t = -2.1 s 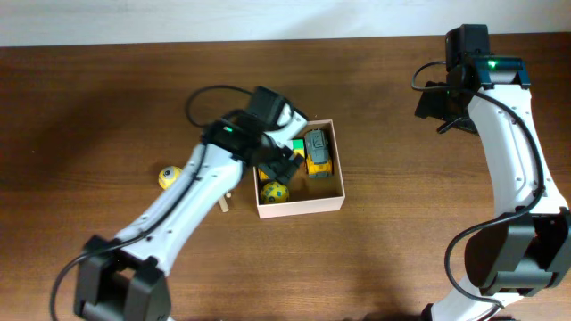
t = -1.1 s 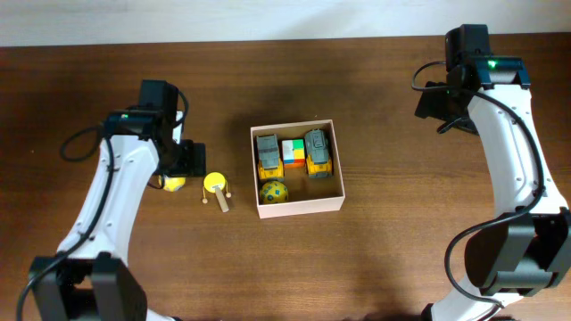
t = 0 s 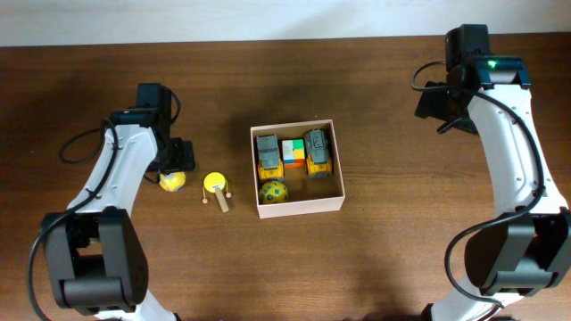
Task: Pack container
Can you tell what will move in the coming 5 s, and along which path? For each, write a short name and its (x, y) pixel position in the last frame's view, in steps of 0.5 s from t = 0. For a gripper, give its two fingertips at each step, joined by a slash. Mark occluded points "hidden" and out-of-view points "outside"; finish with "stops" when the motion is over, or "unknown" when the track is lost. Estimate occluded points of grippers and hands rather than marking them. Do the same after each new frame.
yellow ball with grey eye marking: (171, 178) (171, 178) (172, 178) (175, 177) (179, 174) (179, 174) (181, 166) (205, 148) (248, 133) (265, 168) (269, 176)
robot's left gripper: (141, 171)/(184, 167) (147, 174)/(189, 169) (156, 185)/(196, 180) (166, 186)/(194, 184) (167, 175)/(193, 173) (171, 177)/(191, 175) (173, 175)/(192, 173) (191, 138)/(209, 135) (247, 128)/(263, 131) (264, 163)/(279, 172) (268, 172)/(282, 183)

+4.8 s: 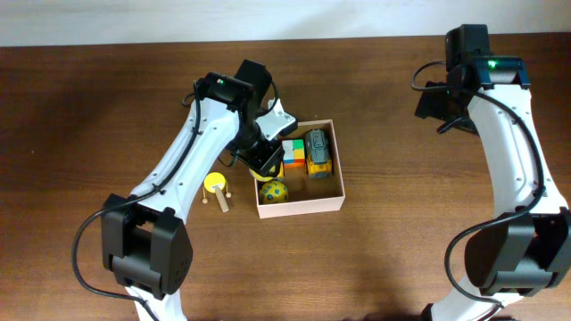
yellow ball with grey eye marking: (263, 169) (277, 185) (277, 190) (289, 185) (298, 182) stops
robot's left gripper: (263, 163)/(278, 174) (277, 179)/(291, 191) (269, 174)/(289, 193) (272, 166)/(293, 187) (266, 161)/(288, 179) (213, 137)/(245, 140) (208, 183)/(237, 178) (216, 202)/(243, 192) (218, 199)/(242, 190) (219, 198)/(235, 192) (213, 194)/(227, 189)

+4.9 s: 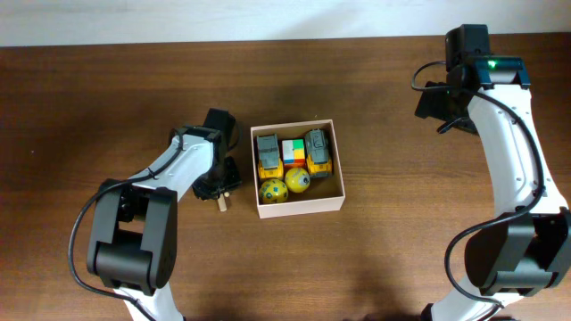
yellow rattle drum with wooden handle: (216, 187) (215, 185) (215, 180) (216, 173) (217, 174) stops
robot's left gripper: (213, 195)/(228, 190) (214, 192)/(223, 189) (213, 191)/(222, 188) (214, 163)/(223, 160) (212, 171)/(222, 168) (224, 183)/(237, 179) (215, 190)/(228, 184) (217, 188)/(229, 182) (220, 188)/(226, 185) (220, 183)/(227, 181) (220, 180)/(226, 179)

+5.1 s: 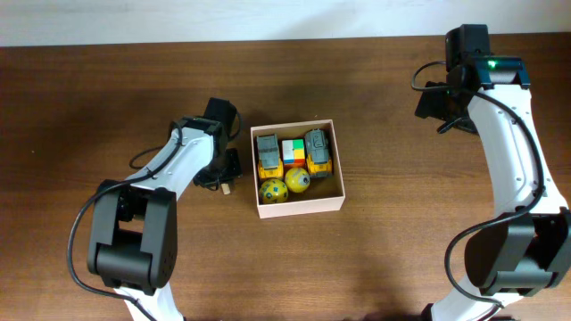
yellow rattle drum with wooden handle: (220, 171) (220, 171) (220, 171) (221, 170) (221, 166) (224, 138) (230, 121) hidden (304, 173) (313, 183) (320, 191)
robot's left gripper: (220, 181)/(225, 180) (221, 180)/(228, 178) (221, 186)/(228, 183) (223, 184)/(228, 183) (223, 182)/(227, 181) (224, 140)/(229, 139) (242, 131)/(247, 132) (280, 170)/(284, 173) (285, 181)/(289, 184) (286, 179)/(295, 186) (288, 178)/(297, 185)

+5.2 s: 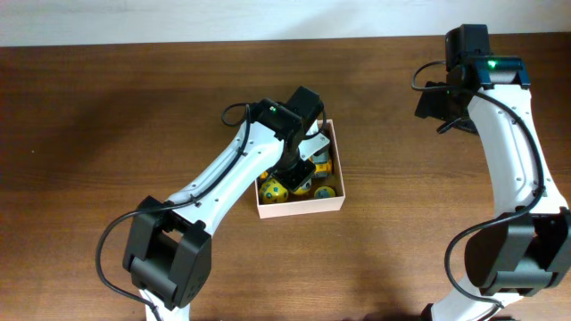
robot's left gripper: (290, 176)/(298, 183) (281, 141)/(301, 155) (190, 98)/(234, 104) (169, 101)/(214, 101) (169, 101)/(214, 101) (152, 39)/(202, 37) (119, 91)/(173, 87) (138, 176)/(187, 173) (144, 198)/(192, 196) (147, 203)/(195, 202) (148, 203)/(195, 203)

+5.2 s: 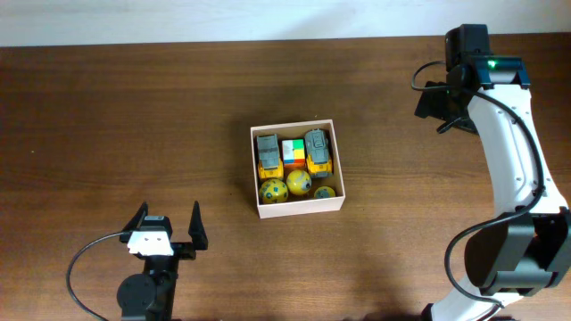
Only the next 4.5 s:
robot's right gripper: (431, 112)/(476, 126) (431, 112)/(476, 126) (441, 102)/(489, 120) (455, 102)/(515, 122) (437, 162)/(485, 180) (421, 189)/(463, 200) (412, 191)/(456, 198) (405, 193)/(450, 196) stops

